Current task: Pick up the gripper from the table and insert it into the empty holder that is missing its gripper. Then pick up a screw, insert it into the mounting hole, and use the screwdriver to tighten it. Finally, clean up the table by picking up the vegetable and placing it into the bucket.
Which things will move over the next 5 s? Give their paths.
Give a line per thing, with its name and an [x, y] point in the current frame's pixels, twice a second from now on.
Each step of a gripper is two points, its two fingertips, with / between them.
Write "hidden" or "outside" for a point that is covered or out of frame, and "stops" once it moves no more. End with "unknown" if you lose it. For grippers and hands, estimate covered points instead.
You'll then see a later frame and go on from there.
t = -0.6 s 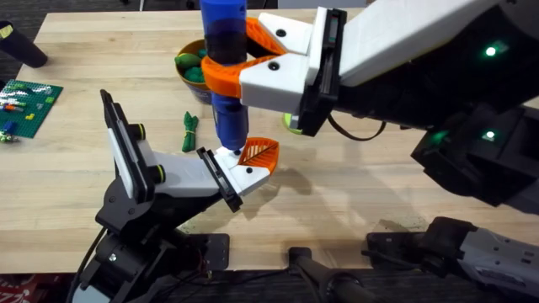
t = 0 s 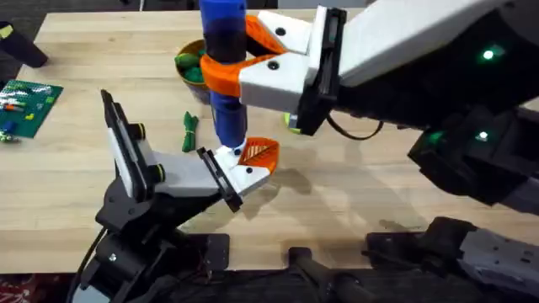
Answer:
right gripper: [202, 66]/[217, 29] [201, 66]/[216, 29] [200, 66]/[215, 29] [197, 64]/[213, 27] [195, 62]/[210, 22] [197, 67]/[211, 27] [195, 64]/[209, 22] [193, 64]/[207, 22] [192, 70]/[206, 28] stops

